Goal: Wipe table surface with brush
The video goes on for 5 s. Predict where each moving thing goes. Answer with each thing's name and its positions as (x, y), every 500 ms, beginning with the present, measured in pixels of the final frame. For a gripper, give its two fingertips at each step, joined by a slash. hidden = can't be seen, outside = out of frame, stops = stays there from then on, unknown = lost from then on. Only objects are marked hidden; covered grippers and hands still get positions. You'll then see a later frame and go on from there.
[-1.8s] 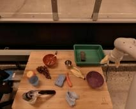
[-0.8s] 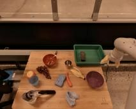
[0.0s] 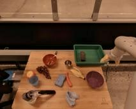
robot's right gripper: (103, 62)/(117, 65) (93, 60)/(107, 60) (79, 63)/(91, 57) (76, 65)/(88, 58) (72, 66)/(83, 58) (59, 67)/(68, 58) (54, 71)/(61, 60) (52, 75)/(59, 64) (49, 80)/(56, 69) (44, 85)/(50, 72) (42, 86)/(48, 73)

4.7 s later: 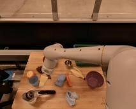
black-handled dish brush: (38, 94) (38, 94) (38, 94) (38, 94) (38, 94) (38, 94) (39, 93) (41, 90) (45, 84) (53, 84) (58, 87)
white paper cup: (30, 98) (30, 98) (30, 98) (30, 98) (29, 98) (29, 97) (30, 96) (31, 91) (25, 94) (26, 94) (26, 94)
robot's right gripper: (43, 86)/(48, 73) (42, 87)/(48, 75) (41, 92)/(47, 79) (39, 95)/(46, 82) (38, 99)/(45, 85) (37, 101)/(44, 87) (38, 98)/(42, 90) (41, 92)/(41, 91) (44, 85)/(44, 84) (52, 85)/(53, 84) (57, 88)/(57, 88)

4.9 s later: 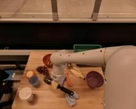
black-handled dish brush: (58, 87) (59, 89) (59, 93) (61, 96) (63, 96) (62, 93) (56, 94) (59, 96) (60, 91) (55, 91) (56, 97)
robot's right gripper: (57, 88)/(57, 87) (58, 90)/(58, 89) (57, 94)/(57, 93) (57, 98)/(57, 97) (61, 98)/(62, 98) (59, 92)/(60, 92) (51, 92)/(52, 91) (56, 98)/(56, 97) (60, 93)/(61, 92) (53, 92)/(54, 91) (53, 100)/(54, 99)

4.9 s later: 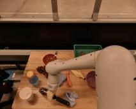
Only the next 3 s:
black-handled dish brush: (54, 97) (63, 98) (57, 92) (50, 95) (46, 97) (56, 100) (62, 101)
white paper cup: (26, 94) (26, 94) (26, 94) (25, 96) (24, 98) (25, 97) (26, 97)
crumpled gray cloth: (71, 98) (71, 98) (70, 96) (67, 94) (65, 92) stops
robot's right gripper: (52, 98)/(52, 98) (60, 99)/(61, 99) (55, 94)/(56, 93) (43, 93)/(44, 93) (44, 100)/(44, 99) (56, 106)/(56, 105) (59, 100)/(59, 99)

